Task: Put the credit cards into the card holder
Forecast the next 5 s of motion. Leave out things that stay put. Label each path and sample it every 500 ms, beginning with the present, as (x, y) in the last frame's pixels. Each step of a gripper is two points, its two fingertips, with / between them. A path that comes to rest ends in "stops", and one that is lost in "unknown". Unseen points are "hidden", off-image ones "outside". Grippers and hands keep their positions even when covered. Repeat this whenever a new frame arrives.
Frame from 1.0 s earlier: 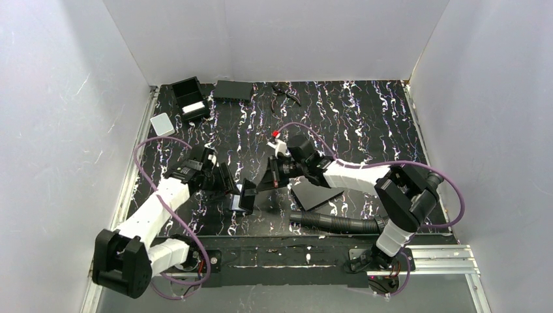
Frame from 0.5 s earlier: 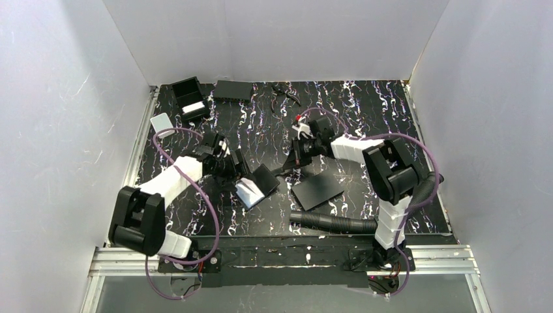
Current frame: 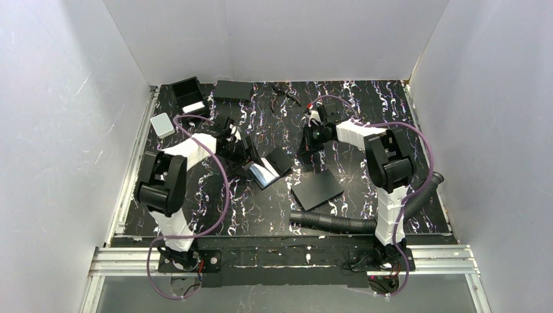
black card holder with clear sleeves: (270, 168) (277, 164) (269, 169) (268, 167) (272, 159) (276, 158) (279, 160) (281, 159) (287, 153) (282, 156) (280, 156)
robot's left gripper: (250, 175)/(264, 167) (255, 176)/(261, 172) (256, 177)/(259, 175) (256, 177)/(258, 176) (256, 177)/(258, 176) (254, 172)/(260, 169) (258, 159)/(265, 154) (260, 164)/(267, 159) (265, 166)/(271, 163) (243, 177)/(255, 170) (240, 185)/(252, 177)
robot's right gripper: (299, 153)/(299, 153) (302, 151)/(315, 149) (267, 164)/(278, 158) (263, 181)/(277, 164) (268, 169)/(276, 162) (277, 163)/(277, 163) (283, 164)/(283, 164) (283, 162)/(285, 163) (291, 161)/(304, 162) (267, 157)/(286, 147) (271, 162)/(287, 152)

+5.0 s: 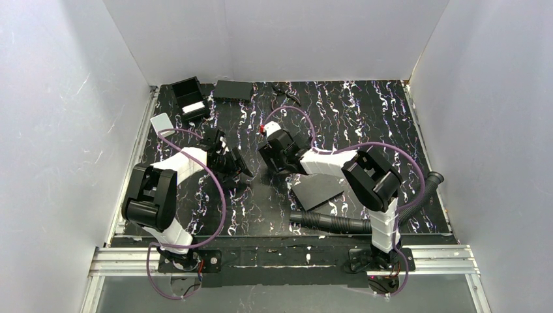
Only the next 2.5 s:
black card holder with clear sleeves: (280, 156) hidden (289, 153) stops
robot's left gripper: (239, 185)/(252, 177) (243, 182)/(255, 174) (259, 176)/(268, 167) (271, 167)/(275, 162) (273, 162)/(276, 159) (277, 158)/(280, 154)
robot's right gripper: (271, 162)/(288, 151) (275, 156)/(277, 155) (275, 150)/(286, 145) (285, 151)/(296, 148) (293, 149)/(297, 149) (293, 148)/(296, 148)

